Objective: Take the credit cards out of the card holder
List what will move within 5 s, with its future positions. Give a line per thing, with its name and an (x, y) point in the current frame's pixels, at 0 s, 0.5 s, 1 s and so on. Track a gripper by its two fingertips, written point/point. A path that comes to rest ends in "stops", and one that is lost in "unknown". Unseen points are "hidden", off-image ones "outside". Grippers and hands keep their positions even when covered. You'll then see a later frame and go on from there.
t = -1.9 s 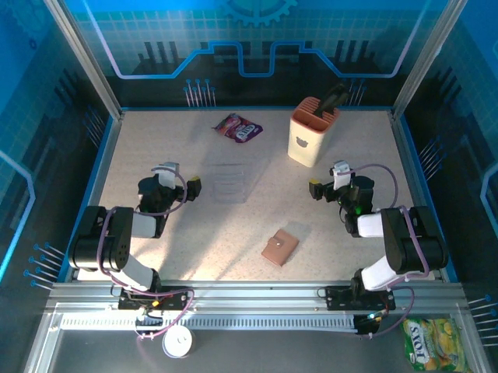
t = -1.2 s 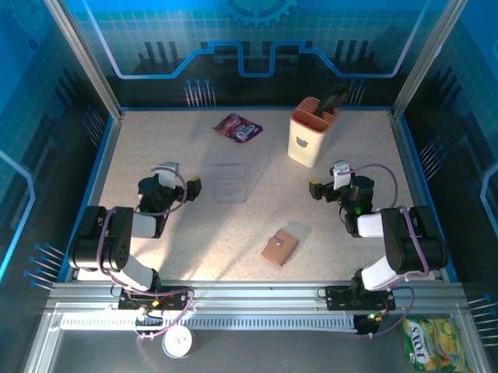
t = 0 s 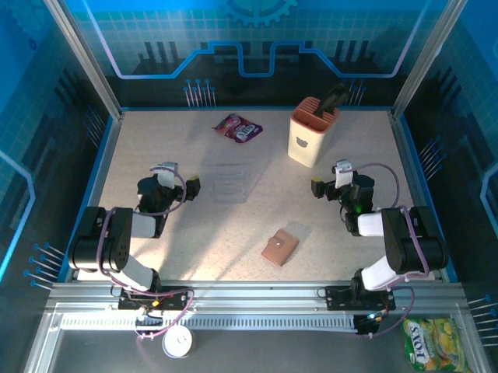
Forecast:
clear plastic card stand: (229, 183) (229, 183) (229, 183) (229, 183) (229, 183) (229, 183) (234, 183) (245, 180) (256, 177) stops
robot's left gripper: (172, 173)/(196, 177) (166, 168)/(191, 171) (172, 167)/(197, 167) (184, 177)/(206, 174) (197, 184)/(215, 178) (206, 182)/(222, 174) (216, 188)/(232, 179) (230, 183)/(246, 175) (242, 178)/(259, 171) (242, 177)/(259, 170) (234, 196)/(252, 190)
robot's right gripper: (315, 178)/(340, 170) (317, 174)/(342, 167) (311, 170)/(336, 162) (287, 187)/(310, 179) (285, 193)/(307, 187) (286, 191)/(310, 186) (284, 192)/(307, 189) (285, 197)/(307, 194) (285, 199)/(308, 196) (280, 208)/(301, 211) (272, 237)/(294, 236)

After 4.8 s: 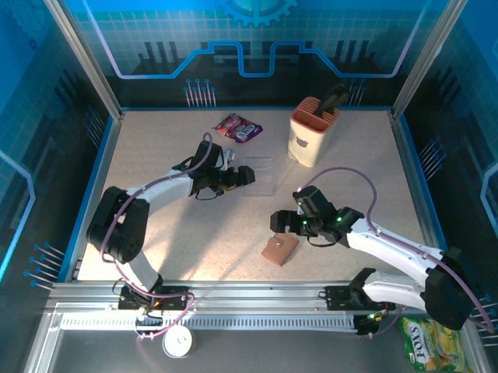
brown leather card holder: (280, 247) (280, 247) (277, 245) (274, 240) (275, 240) (275, 241) (270, 243) (258, 244) stops
robot's left gripper: (236, 187)/(254, 180) (225, 204)/(243, 198) (217, 209)/(236, 202) (214, 212)/(234, 205) (209, 218)/(229, 210) (208, 220)/(228, 212) (207, 223)/(227, 214) (214, 225)/(231, 216) (233, 236)/(247, 228) (235, 238)/(251, 228) (228, 239)/(242, 229)
robot's right gripper: (274, 223)/(296, 226) (274, 260)/(296, 257) (262, 268)/(283, 264) (244, 255)/(265, 248) (245, 234)/(267, 228) (261, 234)/(284, 229) (257, 249)/(281, 244) (241, 255)/(264, 249) (251, 244)/(265, 239) (254, 244)/(264, 241) (256, 244)/(264, 241)

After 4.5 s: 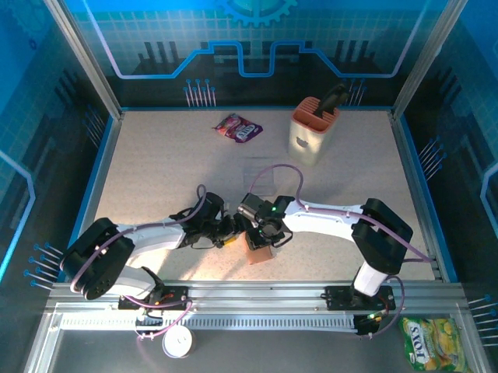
robot's left gripper: (235, 238)/(251, 228) (228, 239)/(242, 229) (227, 241)/(241, 230) (227, 241)/(241, 230) (229, 242)/(240, 233) (238, 241)/(249, 234) (241, 239)/(251, 232) stops
robot's right gripper: (254, 244)/(264, 241) (256, 244)/(264, 241) (255, 246)/(265, 243) (255, 249)/(265, 244) (257, 248)/(264, 246) (259, 247)/(263, 246) (266, 245)/(271, 244) (274, 243)/(279, 242) (271, 242)/(276, 241) (275, 245)/(280, 244) (274, 246)/(279, 245)

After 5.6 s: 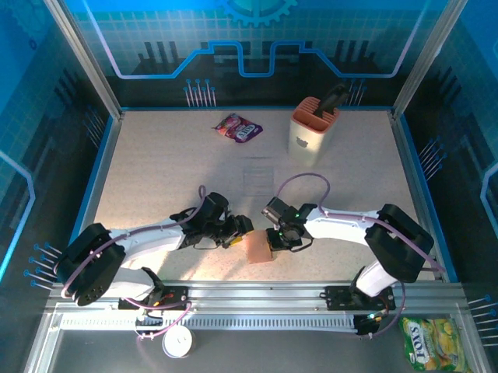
brown leather card holder: (259, 246) (258, 238) (257, 228) (254, 224) (252, 224) (257, 223) (259, 223) (256, 224) stops
robot's left gripper: (242, 238)/(253, 230) (241, 238)/(252, 230) (237, 237)/(248, 230) (235, 234)/(245, 226) (234, 233)/(245, 226) (235, 233)/(245, 225) (234, 234)/(244, 227) (233, 233)/(241, 228) (230, 229)/(231, 228) stops
robot's right gripper: (274, 246)/(276, 246) (274, 235)/(276, 236) (270, 227)/(272, 227) (266, 222)/(268, 222) (262, 215)/(264, 215) (274, 217)/(276, 217) (286, 224)/(288, 224) (280, 226)/(283, 227) (279, 224)/(282, 225) (278, 223)/(282, 223) (287, 223)/(290, 223)

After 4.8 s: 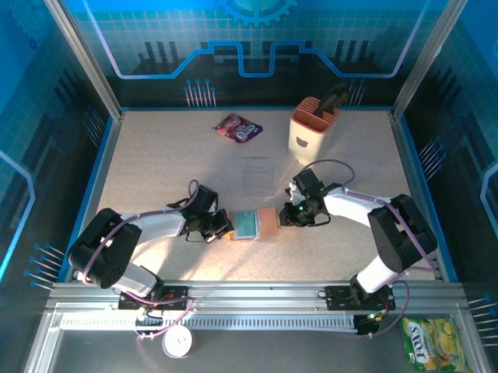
brown leather card holder: (254, 224) (255, 225) (257, 225) (260, 225) (262, 225) (263, 225) (265, 225) (262, 225) (257, 225) stops
robot's left gripper: (232, 231)/(232, 231) (231, 230)/(232, 230) (231, 231)/(231, 231) (230, 231)/(230, 231) (230, 231)/(230, 231) (228, 232)/(228, 231) (227, 233)/(227, 233) (227, 234)/(227, 234) (231, 224)/(231, 224) (232, 223)/(233, 223) (244, 218)/(245, 217)
robot's right gripper: (282, 223)/(286, 224) (291, 225)/(293, 225) (294, 226)/(299, 226) (298, 225)/(306, 226) (297, 217)/(306, 217) (279, 209)/(292, 208) (281, 220)/(297, 218) (282, 226)/(292, 225) (277, 224)/(285, 224) (280, 221)/(293, 220) (260, 208)/(273, 206)

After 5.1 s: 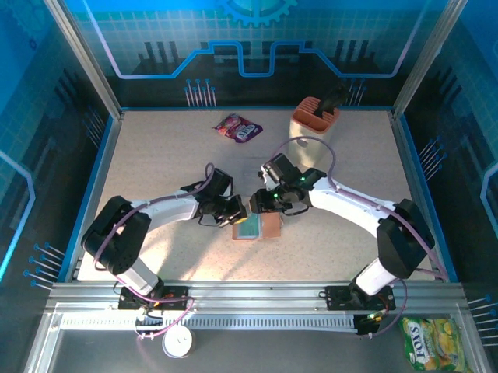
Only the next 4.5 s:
robot's left gripper: (246, 218)/(246, 218) (244, 224)/(245, 224) (243, 223)/(243, 223) (241, 219)/(241, 219) (239, 223)/(239, 222) stops
robot's right gripper: (254, 209)/(264, 208) (250, 222)/(258, 222) (250, 223)/(256, 224) (250, 222)/(257, 223) (249, 223)/(256, 223) (249, 223)/(255, 223) (251, 224)/(257, 224) (256, 224)/(262, 225) (254, 222)/(261, 222) (249, 219)/(256, 220)

